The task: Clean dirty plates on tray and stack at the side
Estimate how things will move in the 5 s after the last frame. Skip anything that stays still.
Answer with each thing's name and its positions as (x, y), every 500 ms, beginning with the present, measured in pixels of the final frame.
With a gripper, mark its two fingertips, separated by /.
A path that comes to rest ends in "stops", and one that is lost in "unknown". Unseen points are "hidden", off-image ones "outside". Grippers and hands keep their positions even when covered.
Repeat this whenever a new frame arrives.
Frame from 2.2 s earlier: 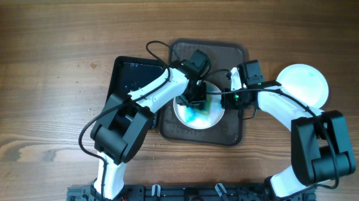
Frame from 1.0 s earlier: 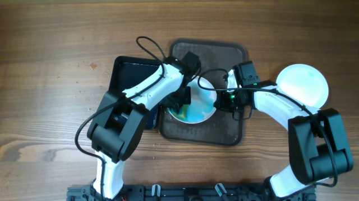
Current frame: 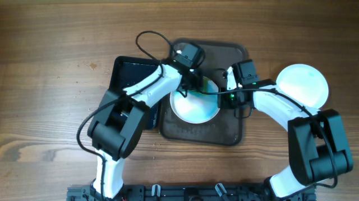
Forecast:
white plate with blue liquid: (195, 100) (195, 108) (195, 107) (196, 106) (196, 94) (141, 82) (144, 71) (147, 61) (169, 59) (220, 70) (271, 81)
green and yellow sponge: (199, 85) (190, 106) (165, 97) (135, 93) (132, 103) stops
robot's left gripper: (194, 84)/(194, 84) (189, 106)/(189, 106) (194, 118)/(194, 118) (133, 90)/(133, 89) (97, 82)/(123, 67) (81, 87)/(107, 69) stops
robot's right gripper: (220, 102)/(220, 102) (219, 105)/(219, 105) (219, 105)/(220, 105) (219, 105)/(220, 105) (220, 87)/(220, 87) (163, 69)/(164, 69) (162, 48)/(162, 47) (163, 46)/(163, 45) (165, 44)/(165, 44) (201, 49)/(201, 49) (326, 90)/(327, 90)

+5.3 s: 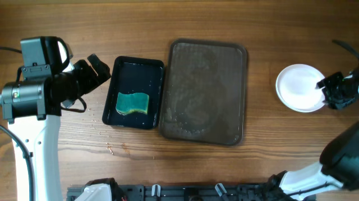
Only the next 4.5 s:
robot's left gripper: (81, 87)/(107, 69) (81, 87)/(107, 69) (81, 88)/(107, 69) (81, 88)/(107, 69) (81, 88)/(107, 69) (79, 59)/(115, 58) (99, 104)/(130, 108) (106, 105)/(134, 110) stops
robot's right gripper: (317, 87)/(324, 99) (227, 87)/(251, 82) (249, 102)/(283, 88) (242, 110)/(272, 100) stops

